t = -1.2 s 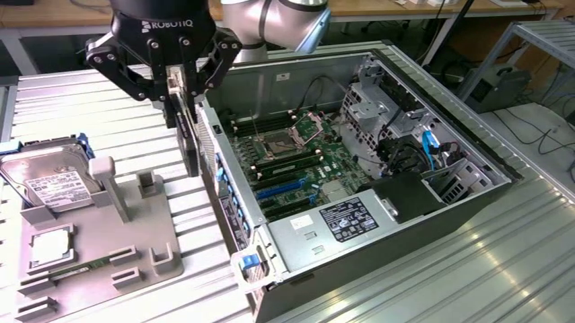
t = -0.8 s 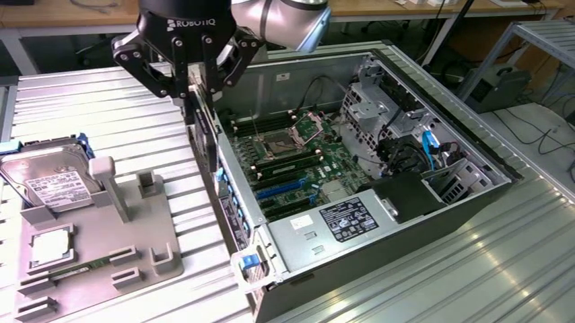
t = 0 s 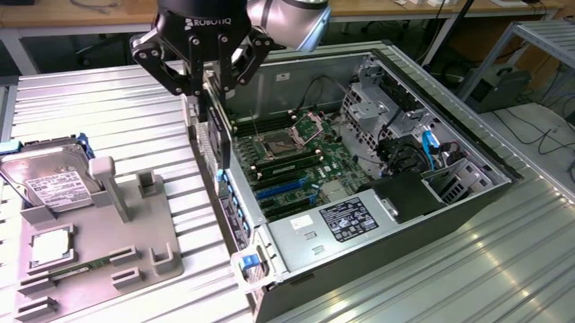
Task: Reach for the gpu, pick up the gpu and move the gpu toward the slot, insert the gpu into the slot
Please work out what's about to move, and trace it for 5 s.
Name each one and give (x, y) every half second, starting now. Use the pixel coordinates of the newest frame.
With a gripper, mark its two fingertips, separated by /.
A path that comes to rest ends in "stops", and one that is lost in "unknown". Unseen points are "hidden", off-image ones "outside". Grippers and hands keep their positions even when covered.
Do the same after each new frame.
graphics card: (217, 118) (225, 117) (233, 116) (241, 114) (249, 113) (257, 112) (263, 110) (270, 109) (276, 108) (281, 107) (286, 106)
gripper: (220, 114)/(205, 117) (228, 113)/(214, 115) (235, 111)/(222, 114) (242, 110)/(228, 113) (251, 108)/(238, 111) (257, 107)/(244, 110) (263, 106)/(251, 109) (269, 105)/(257, 107) (275, 104)/(263, 106) (280, 103)/(268, 105) (286, 102)/(274, 104)

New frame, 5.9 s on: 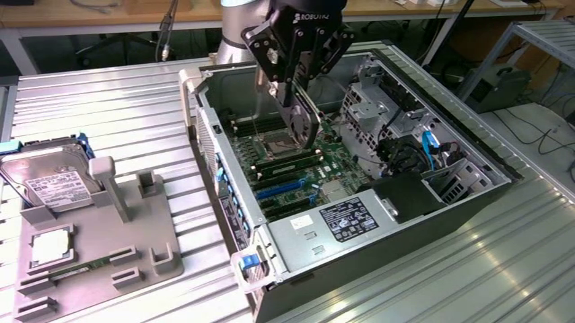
graphics card: (296, 104) (302, 103) (308, 102) (313, 101) (319, 100) (325, 99) (330, 98) (336, 97) (340, 96) (344, 95) (348, 95)
gripper: (297, 100)/(286, 102) (303, 99)/(292, 101) (308, 98)/(297, 100) (315, 97)/(304, 99) (321, 96)/(310, 98) (327, 95)/(316, 97) (333, 94)/(322, 96) (338, 93)/(328, 95) (344, 92)/(334, 94) (351, 91)/(341, 92) (353, 90)/(344, 92)

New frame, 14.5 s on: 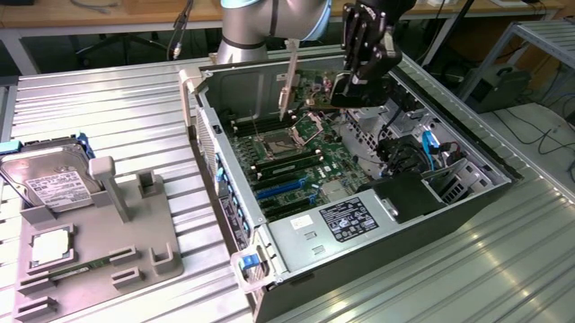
graphics card: (337, 89) (337, 89) (336, 90) (336, 91) (336, 91) (336, 91) (334, 93) (330, 97) (327, 100) (324, 103) (320, 107)
gripper: (347, 85)/(351, 93) (346, 85)/(351, 93) (346, 85)/(351, 93) (345, 85)/(351, 93) (345, 85)/(351, 93) (345, 85)/(351, 93) (344, 87)/(350, 94) (340, 92)/(346, 99) (336, 95)/(342, 102) (332, 98)/(338, 105) (330, 102)/(335, 109)

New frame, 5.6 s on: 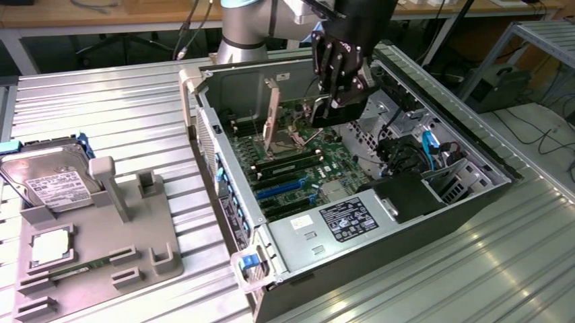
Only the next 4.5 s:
graphics card: (315, 111) (312, 115) (308, 119) (305, 122) (302, 126) (300, 129) (297, 132) (295, 137) (294, 142) (292, 145)
gripper: (324, 107)/(329, 115) (321, 111)/(326, 118) (316, 114)/(321, 121) (314, 118)/(319, 125) (312, 121)/(317, 129) (308, 124)/(313, 131) (306, 127)/(311, 135) (304, 133)/(309, 141) (301, 137)/(306, 145) (300, 140)/(305, 148)

